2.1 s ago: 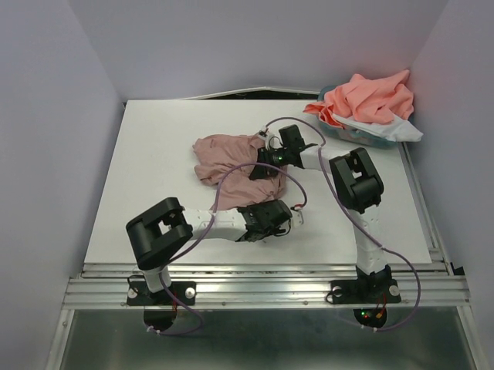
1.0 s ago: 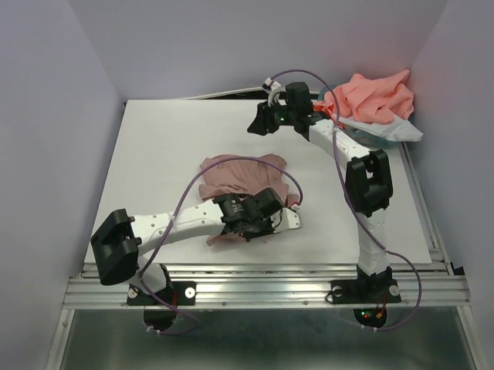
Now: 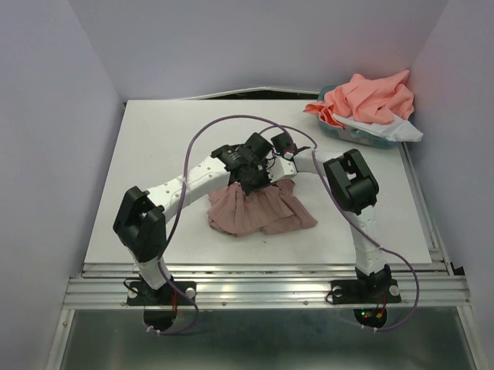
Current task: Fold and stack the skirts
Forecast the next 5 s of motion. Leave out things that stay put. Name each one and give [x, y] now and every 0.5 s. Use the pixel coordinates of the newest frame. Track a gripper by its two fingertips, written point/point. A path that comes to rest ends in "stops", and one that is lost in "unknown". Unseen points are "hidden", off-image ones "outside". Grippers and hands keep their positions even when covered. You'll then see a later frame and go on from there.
dusty pink skirt: [259, 208] [259, 207] [258, 203] [256, 194] [256, 192] [256, 193] [219, 172] [184, 150] [178, 133] [177, 126] [177, 122]
robot's left gripper: [257, 189]/[257, 189] [254, 180]/[254, 180] [252, 184]/[252, 184] [245, 162]/[250, 172] [236, 128]/[262, 137] [247, 192]/[271, 192] [202, 176]/[225, 174] [166, 149]/[187, 154] [165, 130]/[183, 137] [163, 121]/[182, 129] [157, 88]/[179, 97]
robot's right gripper: [247, 193]/[247, 193] [247, 195]/[247, 195] [249, 176]/[250, 175] [269, 139]/[278, 139] [292, 130]/[303, 129] [293, 139]/[305, 138] [295, 146]/[313, 143] [295, 147]/[313, 144] [295, 147]/[313, 145] [294, 147]/[312, 146] [300, 134]/[321, 132]

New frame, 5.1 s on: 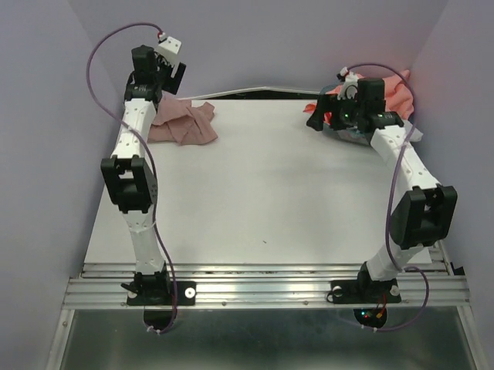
white skirt: [383, 127] [383, 127] [381, 127] [379, 126] [376, 96] [347, 93] [283, 157] [256, 187] stops
robot's left gripper: [149, 69]/[173, 80] [153, 76]/[180, 92] [178, 123]/[200, 136] [180, 126]/[201, 138] [180, 126]/[202, 138] [179, 120]/[201, 130] [179, 131]/[200, 143] [209, 195]/[216, 215] [217, 208]/[216, 230] [220, 206]/[219, 228] [227, 205]/[224, 226]
robot's right gripper: [308, 122]/[329, 120] [363, 91]/[389, 87] [357, 131]/[375, 126] [369, 126]/[369, 126] [398, 70]/[399, 70] [361, 50]/[362, 49] [266, 189]/[271, 183] [289, 196]/[295, 183] [289, 192]/[288, 179] [288, 195]/[285, 186] [288, 192]/[288, 192]

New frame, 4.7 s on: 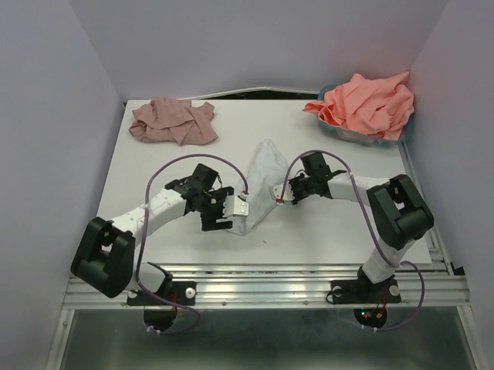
white skirt: [256, 187] [261, 188] [265, 189] [272, 183] [267, 153] [252, 103] [256, 143] [266, 186] [268, 187] [267, 182] [266, 179]
robot's left gripper: [223, 206]/[222, 228] [230, 211]/[226, 229] [230, 223]/[227, 229] [223, 203]/[223, 203] [213, 131]/[213, 131] [204, 74]/[204, 74] [213, 157]/[213, 157] [219, 217]/[219, 217] [220, 190]/[220, 190] [216, 167]/[216, 167] [218, 161]/[219, 162]
robot's right gripper: [286, 191]/[286, 190] [291, 194]/[291, 194] [296, 195]/[296, 195] [311, 183]/[311, 183] [315, 123]/[315, 123] [312, 73]/[312, 73] [314, 154]/[314, 154] [322, 207]/[322, 207] [315, 184]/[315, 184] [313, 171]/[313, 171] [310, 174]/[311, 162]

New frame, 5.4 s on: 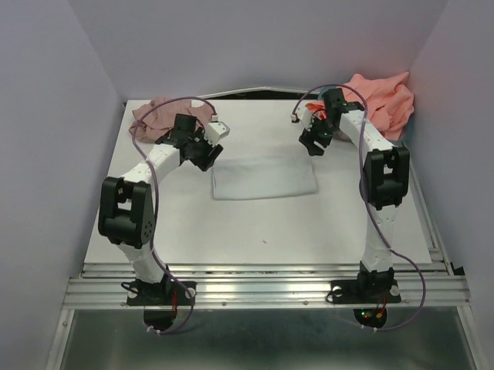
white skirt: [265, 178] [265, 178] [261, 194] [244, 190] stops
robot's left gripper: [204, 154]/[214, 165] [211, 180]/[217, 185] [222, 182]/[224, 184] [224, 137]/[231, 142] [247, 181]/[255, 186] [255, 210]/[263, 215] [259, 216]/[259, 216] [263, 213]/[263, 213] [267, 215]/[267, 215] [262, 215]/[268, 219] [257, 139]/[266, 141]
robot's right gripper: [309, 156]/[314, 141] [299, 164]/[301, 161] [302, 213]/[303, 211] [282, 207]/[284, 206] [268, 206]/[271, 207] [265, 209]/[268, 210] [266, 211]/[266, 212] [265, 213]/[265, 213] [264, 214]/[264, 214] [267, 207]/[271, 208] [269, 165]/[273, 167]

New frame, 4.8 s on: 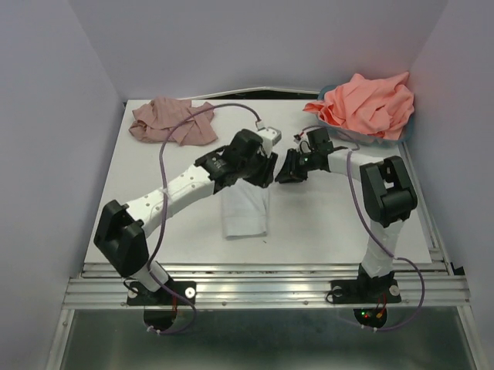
robot's left gripper: [263, 175]/[273, 180] [241, 148]/[248, 149] [249, 145]/[256, 145] [251, 154]/[259, 155] [254, 158]/[258, 158] [256, 156]/[256, 156] [265, 153]/[265, 153] [258, 154]/[269, 156] [237, 183]/[243, 196] [244, 229]/[244, 240] [247, 233]/[247, 233]
robot's right gripper: [274, 180]/[278, 182] [264, 157]/[268, 158] [263, 153]/[265, 154] [263, 154]/[263, 154] [262, 154]/[263, 154] [262, 154]/[263, 154] [262, 154]/[262, 154] [261, 152]/[263, 153] [269, 138]/[275, 140] [245, 186]/[248, 187] [248, 190]/[251, 190]

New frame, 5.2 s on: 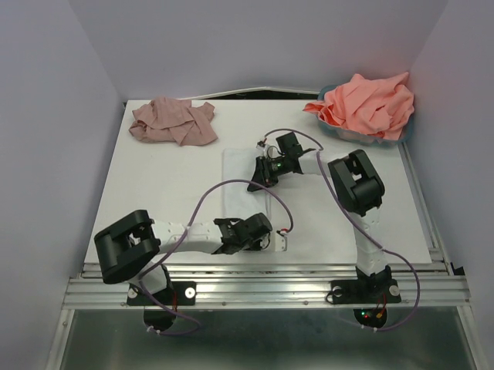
white skirt: [246, 194] [250, 202] [255, 208] [257, 211] [257, 206] [256, 205] [256, 204] [257, 205] [255, 202] [253, 194] [254, 191]
robot's left gripper: [247, 236]/[247, 236] [252, 248]/[252, 248] [260, 224]/[260, 224] [250, 194]/[250, 194] [255, 182]/[255, 182] [250, 182]/[250, 186] [226, 147]/[241, 169] [210, 203]/[228, 205] [232, 203]/[239, 202] [233, 176]/[245, 174] [209, 175]/[223, 174]
robot's right gripper: [248, 190]/[251, 191] [236, 145]/[244, 143] [245, 175]/[246, 175] [246, 189]/[247, 189] [246, 190]/[247, 190] [245, 187]/[246, 187] [268, 142]/[276, 143] [256, 182]/[261, 182] [264, 200]/[267, 201] [265, 196]/[268, 197] [260, 171]/[267, 170]

